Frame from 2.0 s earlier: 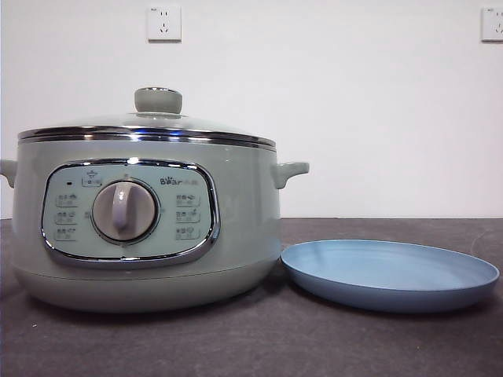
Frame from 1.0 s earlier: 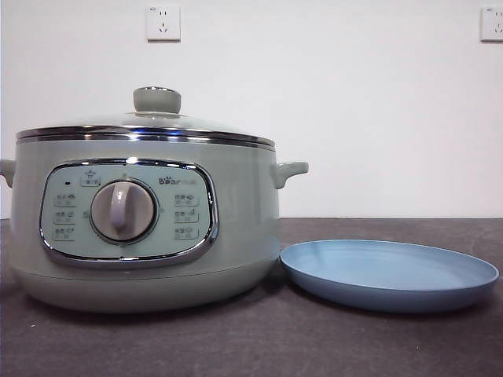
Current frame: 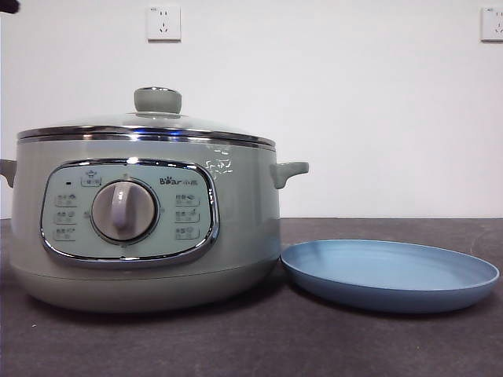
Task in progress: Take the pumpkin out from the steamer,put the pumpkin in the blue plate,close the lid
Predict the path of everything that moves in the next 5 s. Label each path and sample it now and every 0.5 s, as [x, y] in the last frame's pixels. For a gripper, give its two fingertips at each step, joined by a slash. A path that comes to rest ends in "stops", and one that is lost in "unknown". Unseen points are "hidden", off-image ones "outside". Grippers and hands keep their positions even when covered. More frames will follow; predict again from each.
glass steamer lid: [149, 123] [149, 123] [149, 123] [149, 123] [149, 123] [149, 123] [145, 115] [125, 53] hidden hidden hidden
left gripper: [17, 9]/[57, 0] [38, 19]/[80, 0] [70, 30]/[114, 0] [121, 58]/[171, 22] [133, 95]/[190, 80] [144, 111]/[189, 107] [141, 98]/[177, 96] [116, 31]/[153, 27] outside outside outside
right gripper: outside outside [454, 3]/[501, 40] [455, 7]/[501, 43] [459, 11]/[501, 47] [461, 15]/[501, 50] [459, 12]/[501, 47] [405, 0]/[451, 24] [308, 0]/[341, 24] [204, 33]/[248, 70] [152, 159]/[207, 171]

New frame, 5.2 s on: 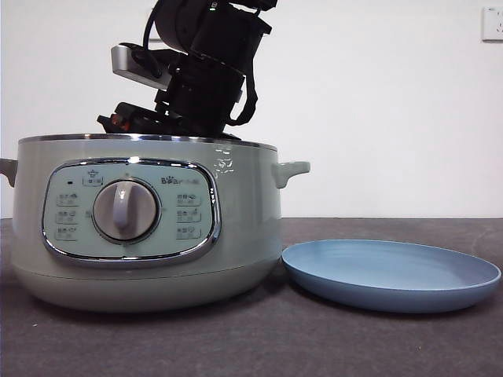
glass steamer lid: hidden hidden [67, 2] [63, 2] [63, 2] [73, 16] [129, 84] [151, 123] stops
orange pumpkin: hidden [248, 93] [411, 115] [383, 220] [384, 246] [389, 253] stops
left gripper: outside outside outside outside outside outside [121, 62]/[161, 63] [148, 110]/[186, 109] [127, 73]/[173, 64] [101, 20]/[152, 0] outside
right gripper: [132, 206]/[193, 208] [211, 99]/[272, 98] [371, 126]/[447, 109] [343, 226]/[415, 213] [340, 238]/[414, 228] [339, 136]/[417, 146] [374, 8]/[453, 33] [393, 5]/[474, 26] [403, 4]/[477, 22] [414, 0]/[478, 15] outside

